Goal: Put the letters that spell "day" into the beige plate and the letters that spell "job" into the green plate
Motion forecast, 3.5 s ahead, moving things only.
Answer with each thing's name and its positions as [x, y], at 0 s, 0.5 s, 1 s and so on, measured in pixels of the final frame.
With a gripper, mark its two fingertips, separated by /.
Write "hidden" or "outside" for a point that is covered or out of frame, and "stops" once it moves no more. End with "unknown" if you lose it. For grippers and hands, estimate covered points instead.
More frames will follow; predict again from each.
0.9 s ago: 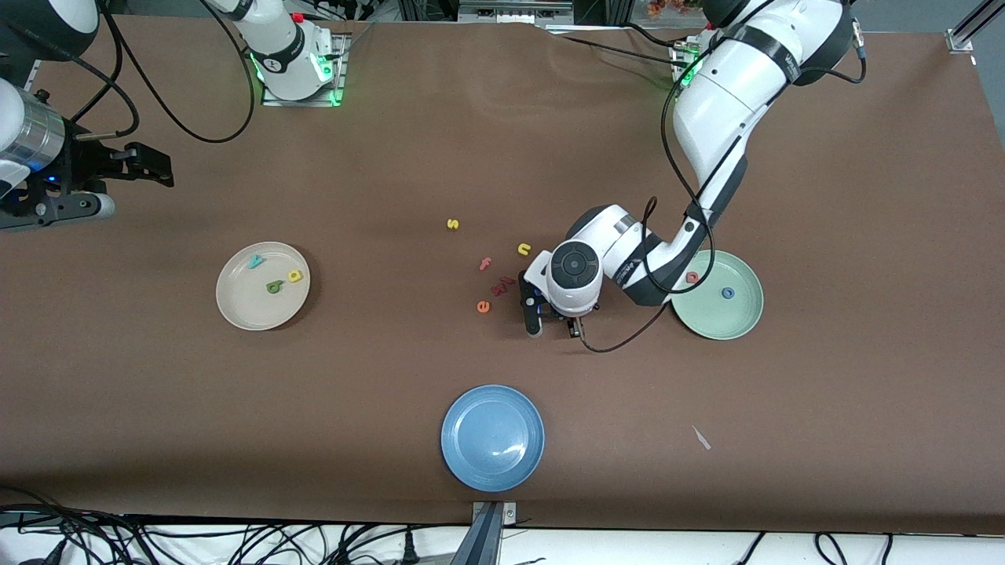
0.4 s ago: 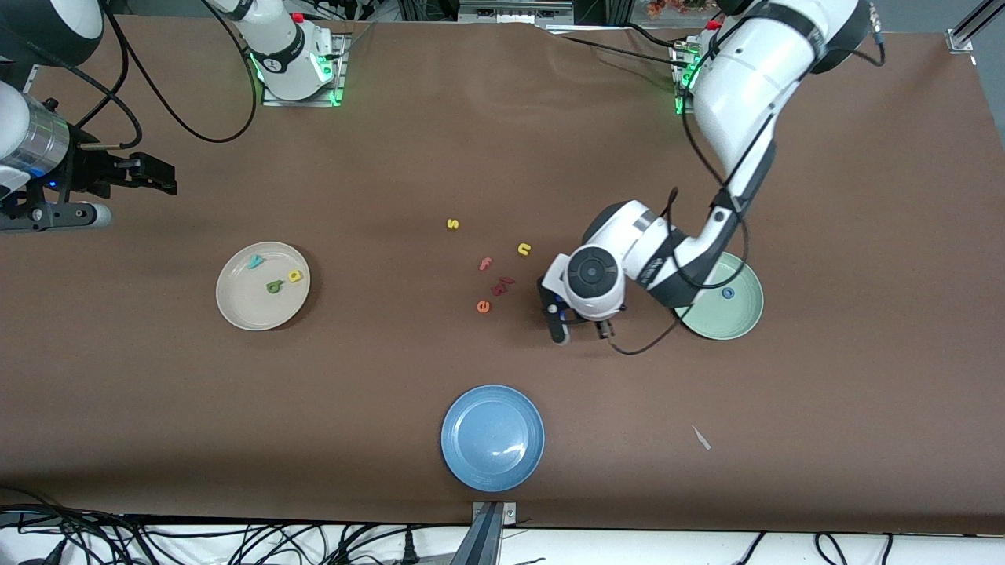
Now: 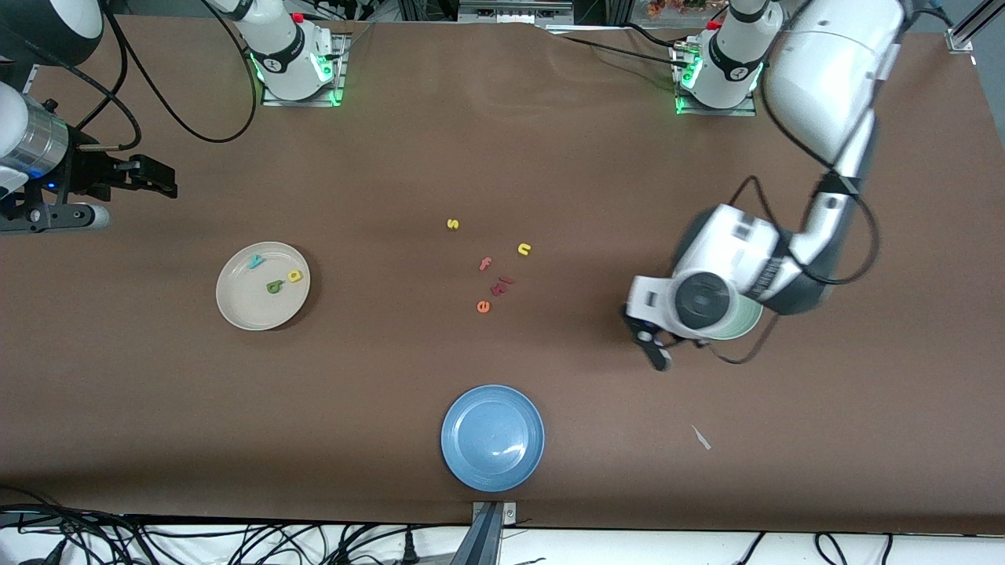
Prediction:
robot's left gripper: [676, 311]/[679, 316] [727, 313]/[731, 317] [717, 308]/[720, 312] [707, 302]/[726, 324] [693, 273]/[735, 301] [744, 254]/[802, 275] [800, 209]/[863, 221] [821, 197]/[885, 203]

